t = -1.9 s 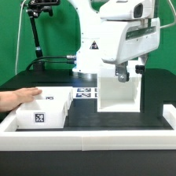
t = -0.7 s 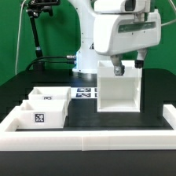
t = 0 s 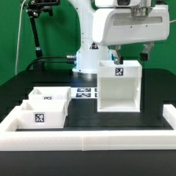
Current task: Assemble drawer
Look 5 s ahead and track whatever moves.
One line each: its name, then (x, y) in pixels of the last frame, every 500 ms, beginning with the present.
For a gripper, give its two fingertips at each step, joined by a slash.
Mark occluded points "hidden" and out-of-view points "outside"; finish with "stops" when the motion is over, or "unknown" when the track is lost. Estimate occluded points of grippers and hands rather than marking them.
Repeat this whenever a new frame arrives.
white drawer housing: (119, 86) (119, 86) (119, 86) (119, 86) (119, 86) (119, 86) (119, 88) (119, 95) (121, 101) (124, 102) (128, 104)
gripper: (122, 63)/(142, 60) (118, 60)/(142, 58) (124, 61)/(149, 61) (126, 71)/(150, 70) (134, 71)/(143, 71) (138, 71)/(140, 71) (138, 71)/(139, 71) (141, 78)/(142, 78) (142, 82)/(143, 82) (149, 85)/(150, 85) (153, 86)/(155, 86)

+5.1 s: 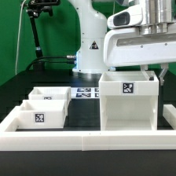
white drawer housing: (129, 104) (123, 102) (132, 100) (139, 100) (143, 101) (148, 102) (150, 102) (154, 103) (156, 104) (155, 105) (154, 105)
gripper: (154, 85)/(156, 85) (149, 85)/(151, 85) (153, 83)/(155, 83) (150, 84)/(151, 84) (153, 84)/(154, 84) (158, 86)/(159, 87) (160, 86)/(161, 86) (163, 87)/(163, 87) (167, 89)/(167, 89) (166, 88)/(168, 89) (163, 87)/(173, 91)

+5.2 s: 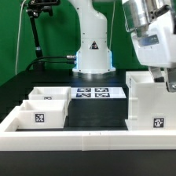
gripper: (162, 86)/(173, 90) (145, 62)/(163, 60) (128, 68)/(156, 65) (89, 69)/(121, 62) (82, 73)/(113, 67) (68, 84)/(97, 82) (64, 89)/(92, 88) (60, 98)/(88, 98) (52, 108)/(79, 108) (51, 115)/(78, 114) (51, 115)/(74, 115)

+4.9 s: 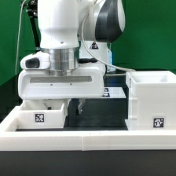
white drawer with knob: (42, 114) (42, 114) (42, 114) (50, 107) (60, 102) (66, 106) (73, 109) (84, 110) (93, 113) (100, 117) (105, 119)
gripper: (49, 115)/(76, 115) (61, 115)/(65, 115) (63, 115)/(65, 115) (73, 107)/(75, 107) (77, 102)/(79, 102) (76, 104)/(77, 104) (73, 105)/(74, 105) (76, 107)/(76, 106) (81, 108)/(81, 107) (92, 113)/(92, 113) (94, 116)/(94, 115)

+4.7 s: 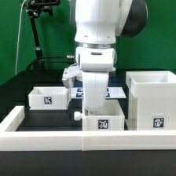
white drawer with knob: (102, 118) (108, 120) (111, 120) (115, 120) (120, 121) (123, 121) stops
gripper: (91, 114)/(91, 113) (97, 116)/(97, 116) (100, 117)/(100, 116) (105, 117)/(105, 116) (107, 116)/(107, 116) (111, 118)/(111, 117) (113, 118)/(111, 111) (107, 103)/(105, 93) (85, 106)/(84, 95) (77, 113)/(76, 101) (82, 120)/(83, 107)

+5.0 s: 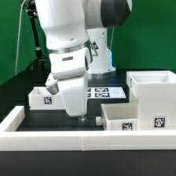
white drawer with knob: (123, 121) (130, 121) (142, 121) (149, 121) stops
gripper: (82, 120)/(83, 107) (97, 120)/(98, 106) (112, 118)/(114, 104) (118, 117)/(118, 103) (105, 116)/(107, 102) (83, 103)/(90, 91) (72, 100)/(80, 89) (72, 100)/(80, 89) (68, 97)/(80, 87) (65, 97)/(85, 88) (61, 91)/(86, 87)

